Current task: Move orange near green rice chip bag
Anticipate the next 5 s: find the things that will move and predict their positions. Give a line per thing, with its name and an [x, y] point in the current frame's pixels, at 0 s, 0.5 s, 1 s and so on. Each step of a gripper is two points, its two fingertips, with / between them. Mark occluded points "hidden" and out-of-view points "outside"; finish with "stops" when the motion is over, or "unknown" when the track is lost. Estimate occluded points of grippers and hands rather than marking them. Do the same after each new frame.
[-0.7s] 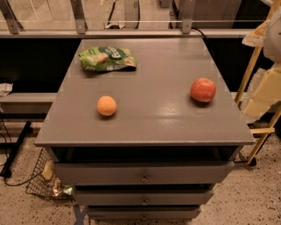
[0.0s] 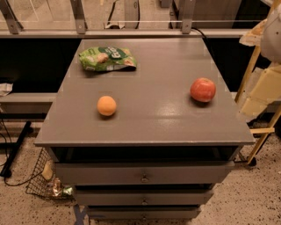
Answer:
orange: [107, 106] [107, 106] [107, 106] [107, 106] [107, 106] [107, 106] [107, 106] [107, 106] [107, 105] [107, 102] [119, 94]
robot gripper: [241, 118]/[241, 41] [193, 111]/[195, 44] [146, 105]/[150, 47] [136, 110]/[144, 57] [126, 115]/[139, 67] [116, 120]/[132, 76] [107, 123]/[123, 80] [102, 122]/[115, 85] [99, 114]/[105, 94] [100, 109]/[106, 91] [112, 101]/[118, 83]

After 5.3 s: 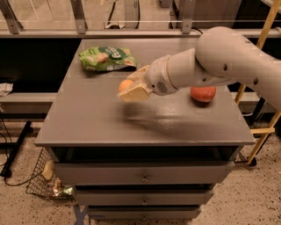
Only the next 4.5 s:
orange: [128, 89] [127, 80] [125, 70] [123, 61] [120, 62] [119, 67] [119, 67] [118, 67] stops
robot gripper: [120, 96]/[127, 78] [119, 86]/[127, 69] [117, 76]/[125, 60] [115, 66]/[122, 52] [113, 67]/[120, 53] [113, 72]/[120, 59] [112, 72]/[119, 59] [111, 74]/[121, 58] [108, 82]/[126, 52] [108, 82]/[126, 52]

